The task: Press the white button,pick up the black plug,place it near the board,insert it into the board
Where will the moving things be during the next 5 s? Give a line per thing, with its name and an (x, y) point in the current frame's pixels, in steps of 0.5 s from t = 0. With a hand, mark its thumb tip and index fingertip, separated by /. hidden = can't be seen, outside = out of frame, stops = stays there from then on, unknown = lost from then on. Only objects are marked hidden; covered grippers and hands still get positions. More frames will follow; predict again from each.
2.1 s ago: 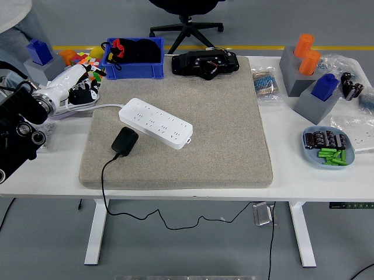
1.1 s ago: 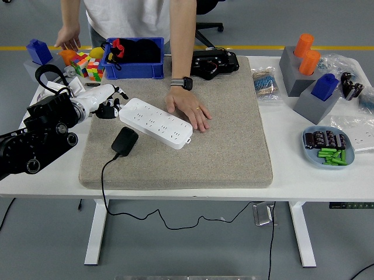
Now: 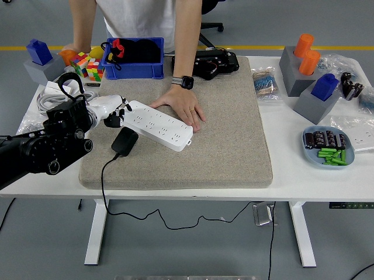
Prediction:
white and black robot hand: (122, 110)/(131, 110) (123, 111)/(131, 112) (124, 112)/(132, 113) (125, 94)/(135, 93) (122, 101)/(128, 92) (134, 128)/(122, 101) (138, 141)/(120, 113) (134, 155)/(123, 122) (135, 155)/(126, 125) (136, 151)/(128, 126) (133, 148)/(127, 126)

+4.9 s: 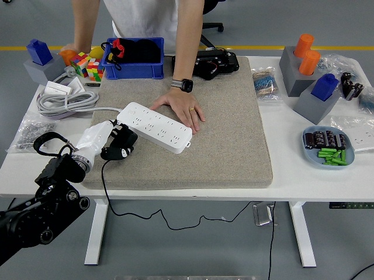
black plug adapter: (124, 140) (124, 140) (126, 138) (128, 124) (127, 119) (129, 120) (129, 119) (130, 120) (131, 122) stops
white and black robot hand: (133, 148)/(127, 127) (133, 147)/(127, 126) (135, 146)/(128, 124) (137, 132)/(130, 110) (136, 126)/(129, 104) (139, 127)/(131, 105) (139, 126)/(131, 104) (140, 127)/(132, 105) (140, 129)/(133, 107) (141, 132)/(136, 110) (144, 135)/(137, 104)
human hand on the right: (150, 108)/(189, 128) (151, 109)/(189, 128) (157, 111)/(189, 128) (157, 111)/(189, 128) (158, 111)/(189, 128) (159, 112)/(189, 128) (160, 112)/(189, 128) (160, 113)/(189, 128) (159, 113)/(189, 128) (158, 113)/(184, 127) (158, 113)/(182, 127)

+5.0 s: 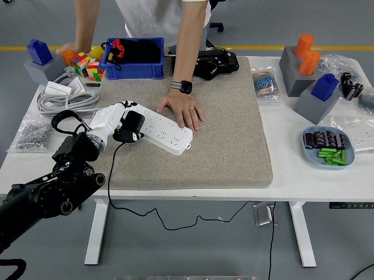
white and black robot hand: (144, 135)/(137, 104) (142, 134)/(134, 101) (141, 128)/(132, 95) (144, 131)/(136, 96) (143, 137)/(136, 105) (141, 144)/(132, 113) (140, 145)/(131, 114) (143, 142)/(134, 112) (148, 141)/(139, 111) (146, 136)/(135, 108) (130, 112)/(124, 83)
human hand on the right: (158, 113)/(182, 127) (158, 113)/(182, 127) (159, 113)/(182, 127) (159, 113)/(182, 127) (160, 113)/(182, 127) (160, 113)/(182, 127) (160, 113)/(182, 127) (160, 113)/(182, 127) (160, 113)/(182, 127) (160, 113)/(182, 127) (162, 105)/(184, 121)

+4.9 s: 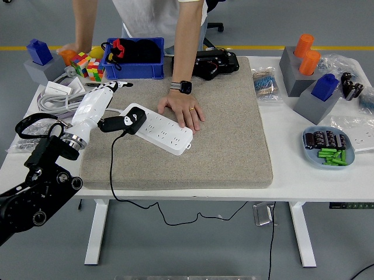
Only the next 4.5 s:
white and black robot hand: (137, 116)/(133, 85) (103, 97)/(88, 74) (70, 92)/(51, 74) (54, 90)/(34, 74) (52, 89)/(32, 74) (51, 88)/(31, 74) (52, 89)/(34, 75) (53, 89)/(36, 74) stops
human hand on the right: (160, 113)/(182, 127) (169, 75)/(194, 98) outside outside outside outside outside outside outside outside

